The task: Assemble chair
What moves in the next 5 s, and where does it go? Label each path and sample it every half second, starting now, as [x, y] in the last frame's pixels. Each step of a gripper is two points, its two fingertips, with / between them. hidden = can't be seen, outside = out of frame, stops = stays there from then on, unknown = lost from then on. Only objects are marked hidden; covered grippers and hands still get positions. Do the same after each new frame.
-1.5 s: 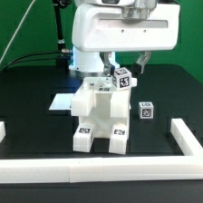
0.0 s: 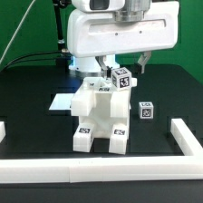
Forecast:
white toy chair: [103, 110] [104, 109] [105, 109] [106, 108] stops
gripper: [110, 77]/[135, 73] [116, 76]/[129, 74] [115, 75]/[130, 75] [116, 74]/[131, 76] [116, 74]/[129, 77] [112, 73]/[137, 76] [106, 74]/[140, 72] [107, 80]/[136, 74] [107, 83]/[132, 76] [113, 80]/[127, 78] [113, 79]/[128, 79]

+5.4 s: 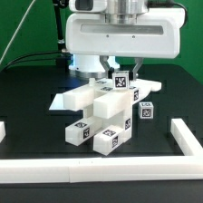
gripper: [113, 78]/[129, 79] [115, 78]/[128, 80] [111, 77]/[133, 82] [106, 79]/[141, 79] [105, 84]/[136, 80] [113, 84]/[127, 83] [113, 84]/[127, 84] [112, 84]/[125, 85] [105, 83]/[134, 86] [104, 82]/[138, 80] [101, 85]/[126, 80]

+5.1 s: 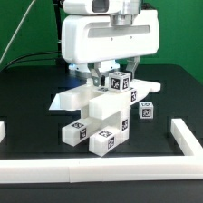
white cube nut with markers: [120, 82] [118, 82] [116, 83] [116, 83] [116, 83] [118, 83] [121, 83] [123, 84] [125, 84] stops
white toy chair: [104, 109] [103, 109] [103, 109] [102, 110] [102, 111] [102, 112] [104, 113] [106, 115] [109, 116] stops
gripper: [100, 85]/[126, 80] [107, 84]/[121, 82] [107, 83]/[122, 83] [108, 83]/[123, 84] [111, 83]/[124, 84] [114, 83]/[124, 85] [119, 82]/[125, 85] [124, 82]/[127, 86] [126, 81]/[127, 87] [122, 79]/[136, 86] [115, 80]/[143, 83]

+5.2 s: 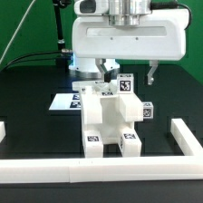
white cube nut with markers: [125, 84] [125, 84] [128, 86] [132, 87] [132, 90] [134, 91] [135, 91] [136, 91] [136, 91] [136, 91] [134, 91]
white toy chair: [109, 116] [109, 116] [111, 118] [113, 120] [112, 121] [114, 120] stops
gripper: [110, 82]/[144, 84] [115, 85]/[137, 85] [120, 85]/[135, 86] [126, 88]/[138, 90] [125, 91]/[136, 93] [130, 91]/[137, 93] [129, 91]/[133, 93] [127, 90]/[139, 94] [125, 91]/[156, 94] [118, 92]/[153, 93] [127, 92]/[142, 93]

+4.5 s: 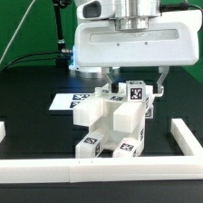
white cube nut with markers: [136, 91] [134, 91] [109, 96] [105, 97] [107, 98] [108, 97] [110, 97] [112, 96] [113, 96] [116, 97] [118, 97]
white toy chair: [114, 119] [112, 119] [107, 120] [105, 120] [105, 121] [106, 121] [108, 120] [110, 120] [113, 121] [115, 121] [117, 121]
gripper: [118, 92]/[153, 93] [127, 92]/[142, 93] [95, 97]/[110, 98] [96, 97]/[107, 99] [99, 97]/[105, 99] [94, 96]/[125, 99] [92, 100]/[131, 101] [103, 100]/[119, 101] [105, 100]/[119, 101] [109, 100]/[119, 102] [113, 99]/[118, 102]

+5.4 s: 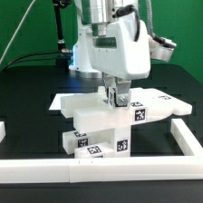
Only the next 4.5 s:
white cube nut with markers: [119, 98] [119, 98] [119, 98] [119, 98] [116, 98] [114, 98] stops
gripper: [112, 98]/[122, 103] [104, 98]/[137, 101] [99, 100]/[139, 100] [111, 99]/[127, 100] [110, 99]/[124, 101] [110, 99]/[119, 102] [112, 98]/[115, 102] [114, 99]/[115, 103] [113, 88]/[117, 96] [121, 67]/[128, 72]

